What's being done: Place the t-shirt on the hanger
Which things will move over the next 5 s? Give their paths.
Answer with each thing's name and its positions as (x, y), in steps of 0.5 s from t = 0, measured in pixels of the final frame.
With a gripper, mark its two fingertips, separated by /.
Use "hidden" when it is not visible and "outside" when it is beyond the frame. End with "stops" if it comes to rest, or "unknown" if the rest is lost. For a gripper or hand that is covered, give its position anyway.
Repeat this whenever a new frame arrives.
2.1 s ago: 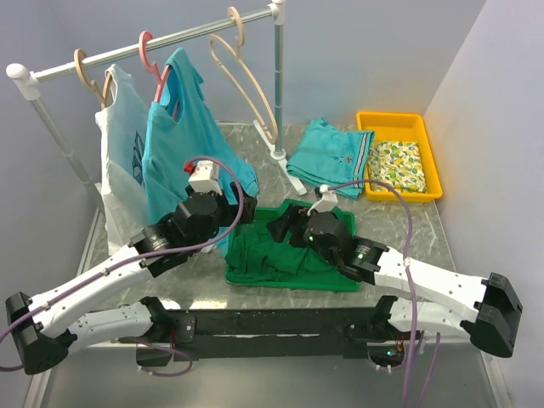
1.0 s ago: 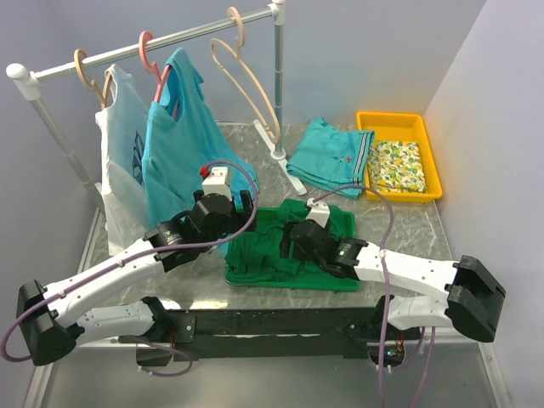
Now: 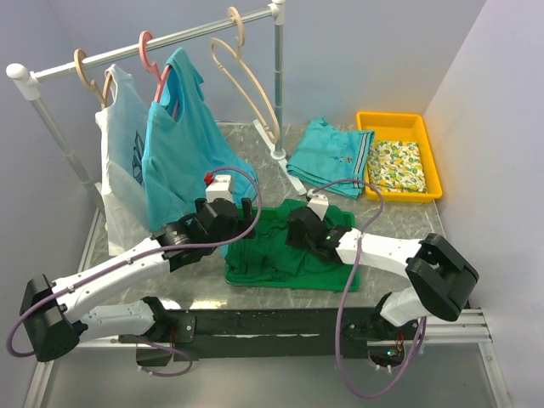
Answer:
green t-shirt: (287, 243) (292, 237) (298, 229) (321, 209) (353, 183) (377, 158) (381, 146) (369, 144) (354, 142) (337, 143) (313, 177)
green plastic tray: (292, 249) (292, 249) (292, 249) (292, 249) (315, 250) (356, 252) (388, 255) (398, 256) stops
robot's left gripper: (223, 221)/(253, 221) (219, 229)/(248, 229) (214, 242)/(242, 240) (226, 243)/(252, 239) (246, 249)/(271, 246) (292, 247)/(318, 245) (323, 249)/(348, 249) (325, 253)/(348, 255) (278, 238)/(300, 234) (233, 226)/(254, 216) (233, 216)/(256, 210)
robot's right gripper: (289, 234)/(302, 236) (287, 239)/(306, 241) (304, 214)/(304, 214) (352, 168)/(352, 168) (393, 128)/(393, 128) (410, 94)/(410, 94) (406, 86)/(406, 86) (387, 81)/(387, 81) (389, 76)/(389, 76) (356, 75)/(356, 75) (317, 166)/(317, 166)

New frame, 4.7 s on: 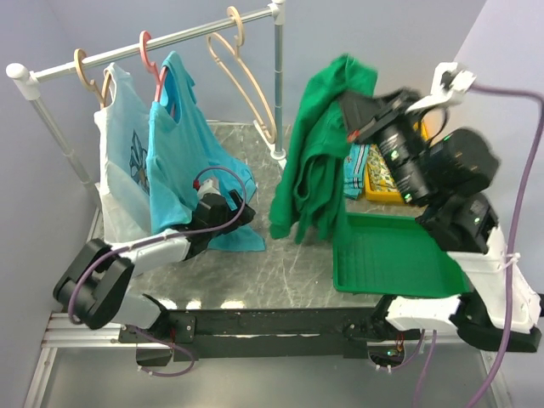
green t-shirt: (318, 149) (308, 201) (302, 233) (300, 234) (295, 235) (288, 236) (283, 237) (279, 237) (270, 205) (260, 172) (270, 234)
robot's left gripper: (231, 222)/(253, 212) (231, 222)/(255, 217) (259, 252)/(283, 254) (277, 255)/(291, 257) (282, 257)/(282, 257) (249, 232)/(249, 232) (227, 228)/(227, 228) (225, 225)/(225, 225) (214, 135)/(214, 135) (195, 106)/(195, 106) (243, 222)/(243, 222)
robot's right gripper: (339, 90)/(339, 90) (323, 206)/(323, 206) (323, 204)/(323, 204) (324, 210)/(324, 210) (321, 208)/(327, 211) (319, 210)/(335, 214) (288, 235)/(305, 233) (296, 218)/(296, 218) (353, 122)/(353, 122) (332, 93)/(332, 93) (325, 208)/(325, 208)

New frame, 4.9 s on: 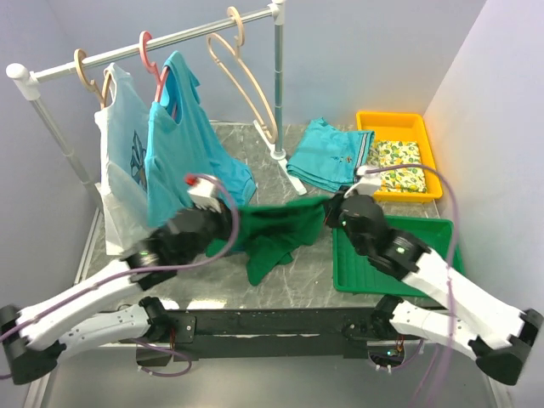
beige hanger: (242, 78) (242, 77) (242, 77) (242, 77) (242, 77) (245, 75) (236, 71) (221, 63) (221, 71) (232, 100) (245, 176)
robot's left gripper: (240, 212)/(240, 212) (246, 231)/(254, 231) (217, 158)/(246, 157) (248, 87)/(284, 85) (250, 96)/(272, 96) (253, 110)/(260, 110) (243, 102)/(245, 102) (225, 109)/(226, 109) (217, 107)/(218, 107) (211, 147)/(212, 148) (208, 212)/(209, 213)
robot's right gripper: (325, 201)/(325, 201) (315, 217)/(315, 217) (309, 218)/(309, 218) (308, 216)/(308, 216) (308, 216)/(308, 216) (307, 216)/(307, 216) (307, 216)/(307, 216) (306, 217)/(306, 217) (306, 214)/(306, 214) (310, 212)/(310, 212) (312, 211)/(312, 211)

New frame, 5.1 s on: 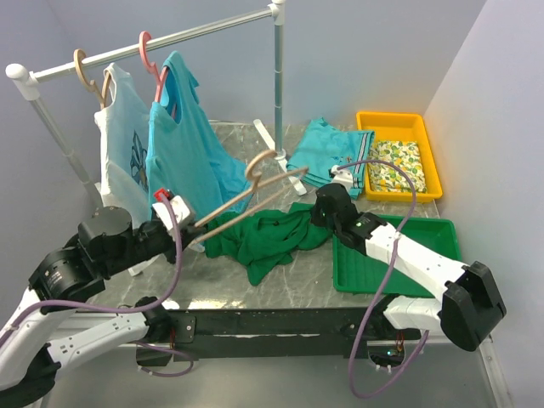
beige hanger: (248, 197) (253, 227) (251, 224) (249, 221) (250, 220) (252, 219) (260, 217) (269, 217) (276, 214) (283, 214) (287, 216)
robot's left gripper: (205, 226)/(206, 227) (209, 246)/(210, 247) (211, 240)/(211, 241) (203, 243)/(204, 244) (204, 242)/(205, 243) (209, 241)/(210, 243) (223, 232)/(224, 234) (234, 235)/(235, 236) (248, 235)/(249, 236) (257, 233)/(258, 233) (264, 234)/(265, 235)
robot's right gripper: (313, 211)/(313, 211) (312, 207)/(312, 207) (304, 194)/(304, 194) (312, 195)/(312, 195) (314, 200)/(314, 200) (311, 195)/(311, 195) (287, 172)/(287, 172) (277, 184)/(279, 184) (278, 204)/(299, 200) (274, 197)/(296, 192) (283, 191)/(293, 189)

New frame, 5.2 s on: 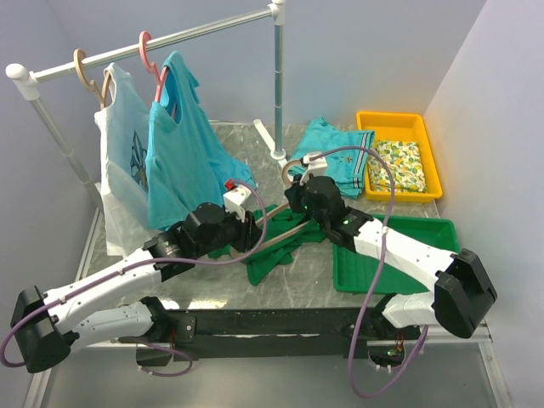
green t-shirt: (267, 238) (267, 238) (267, 238) (267, 238) (267, 238) (270, 236) (274, 230) (275, 227) (276, 227) (280, 225) (283, 224)
beige hanger: (288, 216) (291, 219) (294, 222) (295, 221) (297, 220) (300, 214) (301, 200) (298, 195) (299, 192) (311, 188) (317, 185)
robot's left gripper: (258, 228)/(265, 233) (242, 199)/(259, 201) (257, 215)/(271, 218) (264, 222)/(279, 227) (268, 220)/(272, 221) (258, 218)/(260, 219) (249, 213)/(250, 214) (244, 212)/(245, 213) (243, 206)/(244, 206) (250, 204)/(250, 204) (248, 203)/(249, 203)
robot's right gripper: (288, 191)/(289, 191) (291, 196)/(294, 196) (294, 199)/(298, 198) (294, 198)/(297, 198) (296, 197)/(300, 196) (300, 193)/(304, 192) (305, 175)/(310, 174) (301, 170)/(305, 169) (301, 167)/(305, 166) (313, 166)/(317, 166) (323, 163)/(327, 163)

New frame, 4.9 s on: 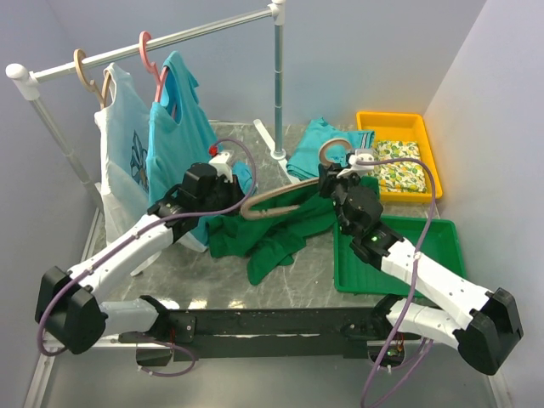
green t-shirt: (282, 224) (286, 220) (285, 213) (285, 209) (282, 206) (284, 194) (287, 188) (288, 199) (290, 205) stops
beige hanger: (316, 186) (321, 178) (316, 171) (312, 163) (306, 162) (318, 136) (329, 120) (317, 141) (310, 153) stops
robot's left gripper: (249, 203)/(250, 203) (241, 198)/(242, 199) (236, 173)/(237, 173) (242, 168)/(243, 168) (238, 167)/(247, 173) (236, 154)/(255, 169) (199, 135)/(219, 152) (215, 178)/(222, 184) (225, 190)/(232, 197) (235, 189)/(238, 193) (241, 189)/(244, 192)
robot's right gripper: (322, 163)/(326, 163) (327, 157)/(331, 157) (317, 151)/(322, 150) (296, 143)/(301, 142) (294, 144)/(299, 143) (300, 143)/(305, 141) (328, 87)/(333, 86) (303, 135)/(308, 134) stops

